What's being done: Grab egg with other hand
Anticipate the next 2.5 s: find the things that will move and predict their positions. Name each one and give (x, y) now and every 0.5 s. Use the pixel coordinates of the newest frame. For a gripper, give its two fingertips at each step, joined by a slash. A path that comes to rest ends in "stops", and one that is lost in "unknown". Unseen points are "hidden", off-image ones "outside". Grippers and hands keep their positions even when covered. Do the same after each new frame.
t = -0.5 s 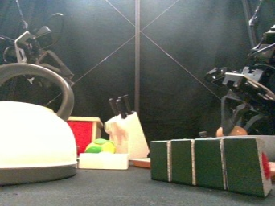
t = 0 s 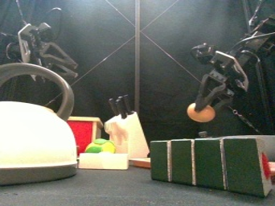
brown egg: (201, 112) (186, 102) (181, 92) (171, 91) stops
left gripper: (77, 66)/(77, 76) (89, 52)/(89, 65) (123, 57)/(121, 72) (156, 74)/(148, 99) (169, 72)/(159, 98) (174, 77)/(165, 106)
right gripper: (197, 111)/(206, 112) (183, 101)/(190, 102) (180, 91)/(186, 93) (170, 89)/(176, 91) stops

